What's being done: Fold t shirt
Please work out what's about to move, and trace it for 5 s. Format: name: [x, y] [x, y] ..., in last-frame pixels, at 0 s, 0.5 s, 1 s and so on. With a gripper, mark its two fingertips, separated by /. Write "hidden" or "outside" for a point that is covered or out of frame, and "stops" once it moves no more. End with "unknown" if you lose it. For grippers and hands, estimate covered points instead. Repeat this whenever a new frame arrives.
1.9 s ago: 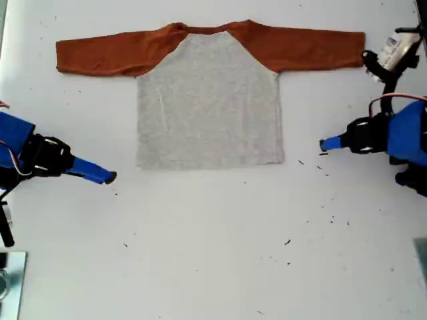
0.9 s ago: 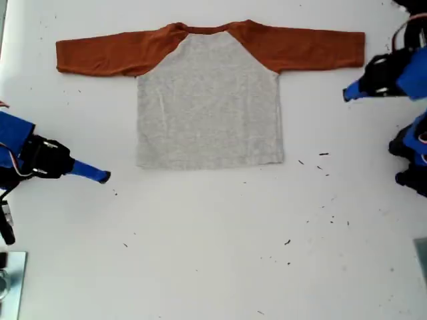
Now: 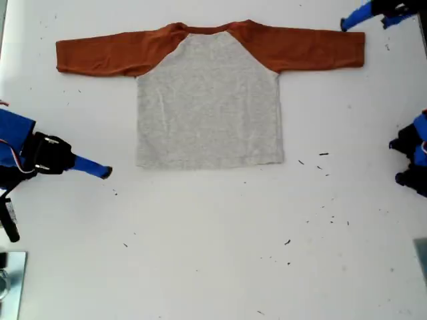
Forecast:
grey shirt with rust sleeves: [210, 87] [212, 87] [222, 85] [213, 83] [208, 88] [204, 91] [204, 91] [204, 91] [204, 91] [204, 91] [200, 93]
robot's left gripper: [107, 176]/[107, 176] [107, 176]/[107, 176] [107, 176]/[107, 176] [107, 176]/[107, 176] [107, 176]/[107, 176] [107, 175]/[107, 175] [110, 170]/[110, 170] [88, 140]/[88, 140] [71, 78]/[79, 70] [60, 45]/[76, 29] [79, 73]/[82, 71]
robot's right gripper: [389, 13]/[355, 16] [372, 45]/[354, 47] [364, 42]/[360, 43] outside [232, 95]/[230, 97] [259, 79]/[243, 87] [334, 124]/[332, 124] [332, 127]/[329, 128] [330, 127]/[328, 127] stops

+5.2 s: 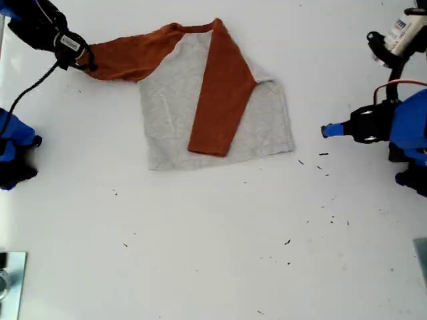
grey shirt with rust sleeves: [197, 95] [207, 97] [212, 99] [212, 100] [212, 100] [215, 100] [217, 100] [223, 110] [222, 131] [214, 111] [207, 85]
robot's left gripper: [74, 50]/[75, 50] [147, 39]/[147, 39] [214, 92]/[233, 90] [143, 104]/[149, 103] [108, 138]/[110, 137] [142, 146]/[166, 144] [151, 159]/[163, 159] [171, 166]/[172, 166] [169, 223]/[170, 223] [155, 87]/[157, 87] [113, 58]/[125, 50]
robot's right gripper: [328, 129]/[326, 130] [330, 132]/[327, 132] [329, 133]/[326, 133] [328, 133]/[326, 133] [332, 133]/[328, 133] [304, 119]/[281, 126] [292, 126]/[280, 131] [288, 128]/[286, 129] [306, 165]/[304, 166] [263, 67]/[260, 68] [341, 24]/[314, 13]

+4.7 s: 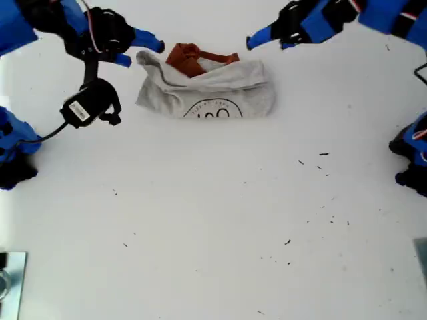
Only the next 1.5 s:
robot's left gripper: [138, 66]/[158, 58] [117, 80]/[120, 79] [108, 165]/[109, 165] [108, 177]/[113, 176]
robot's right gripper: [285, 36]/[261, 33] [340, 66]/[312, 63] [334, 153]/[330, 153] [328, 145]/[326, 146]

